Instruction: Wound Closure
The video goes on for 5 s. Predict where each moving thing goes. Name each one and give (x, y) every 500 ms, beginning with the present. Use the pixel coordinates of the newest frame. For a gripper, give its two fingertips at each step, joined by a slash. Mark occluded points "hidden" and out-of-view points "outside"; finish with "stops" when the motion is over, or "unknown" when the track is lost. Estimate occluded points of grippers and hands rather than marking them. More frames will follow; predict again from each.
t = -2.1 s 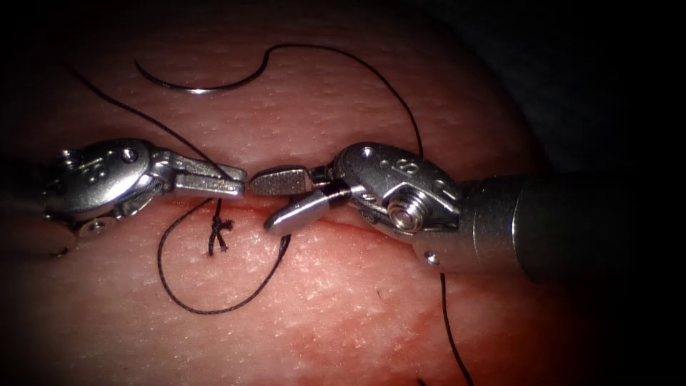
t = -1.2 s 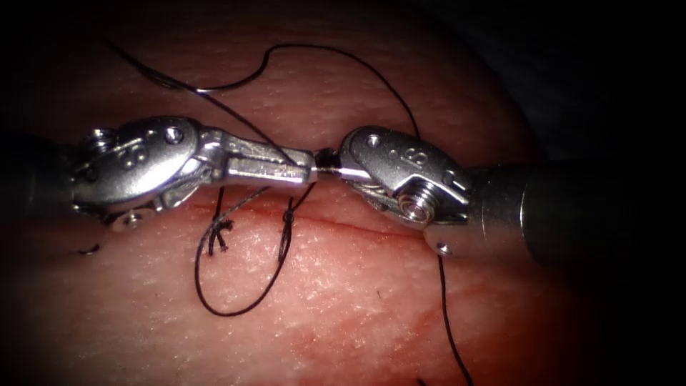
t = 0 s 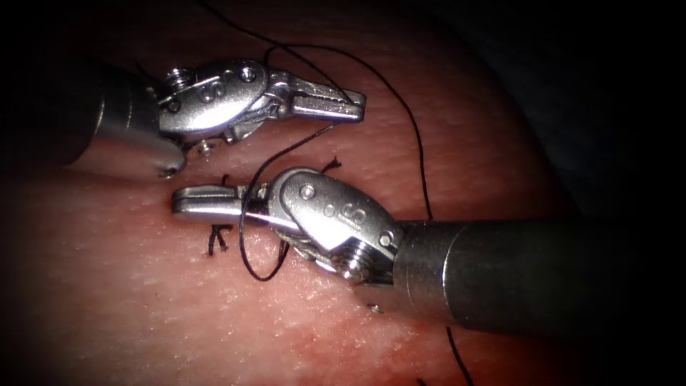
black suture thread: (283, 152) (274, 157) (247, 153) (242, 163) (244, 155) (253, 148) (268, 140) (263, 145) (257, 150) (242, 160) (224, 214)
left gripper: (364, 100)/(362, 114) (344, 103)/(342, 117) (301, 150)/(299, 165) (317, 125)/(316, 138) (308, 100)/(308, 115) (318, 80)/(318, 95) (340, 62)/(340, 77) (319, 94)/(319, 108) (298, 127)/(298, 140) (268, 152)/(268, 166) (257, 204)/(257, 218)
right gripper: (174, 196)/(174, 209) (187, 207)/(185, 219) (226, 159)/(222, 172) (212, 180)/(209, 192) (238, 179)/(234, 190) (213, 175)/(209, 187) (153, 170)/(150, 182) (189, 130)/(184, 141) (226, 90)/(218, 99) (240, 96)/(232, 107) (256, 124)/(248, 134)

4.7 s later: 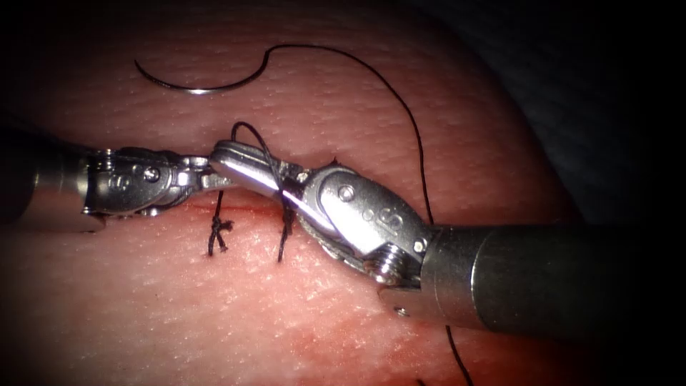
black suture thread: (219, 167) (227, 244) (242, 231) (258, 201) (269, 178) (261, 176) (253, 179) (245, 198) (237, 218) (229, 230) (223, 232)
left gripper: (253, 165)/(253, 179) (260, 229)/(260, 243) (253, 192)/(254, 207) (286, 154)/(287, 169) (308, 129)/(308, 144) (286, 154)/(286, 168) (269, 178)/(269, 192) (275, 200)/(275, 214) (281, 222)/(281, 236) (285, 237)/(285, 252) (288, 243)/(288, 257)
right gripper: (219, 146)/(212, 158) (281, 109)/(272, 119) (254, 144)/(249, 154) (217, 181)/(214, 193) (192, 206)/(191, 218) (220, 180)/(216, 191) (248, 160)/(241, 170) (275, 165)/(268, 174) (302, 170)/(295, 178) (321, 175)/(303, 186) (324, 179)/(287, 194)

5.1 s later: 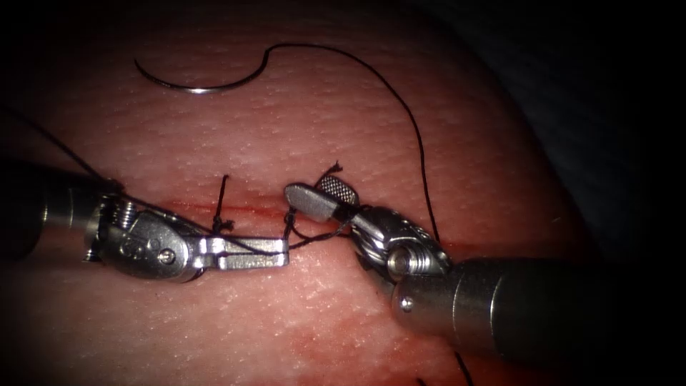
black suture thread: (223, 233) (221, 233) (217, 238) (218, 235) (221, 234) (224, 234) (228, 230) (250, 193) (277, 137) (286, 121) (267, 119)
left gripper: (288, 246)/(288, 259) (286, 246)/(286, 259) (280, 252)/(279, 266) (277, 247)/(276, 261) (276, 244)/(276, 258) (277, 244)/(277, 258) (276, 241)/(276, 255) (265, 181)/(266, 195) (257, 84)/(259, 97) (280, 49)/(281, 61) (305, 20)/(307, 31)
right gripper: (322, 178)/(286, 190) (304, 165)/(272, 169) (288, 166)/(282, 170) (292, 159)/(286, 163) (308, 145)/(284, 156) (321, 135)/(287, 150) (319, 136)/(296, 147) (312, 144)/(304, 151) (312, 155)/(303, 163) (301, 178)/(293, 187) (282, 202)/(275, 211)

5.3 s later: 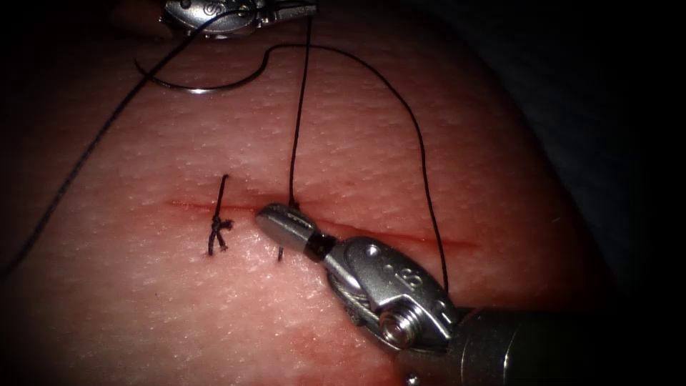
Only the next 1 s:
left gripper: (315, 1)/(316, 11) (327, 0)/(328, 0) (320, 0)/(322, 0)
right gripper: (264, 207)/(257, 217) (252, 242)/(247, 253) (248, 253)/(242, 264)

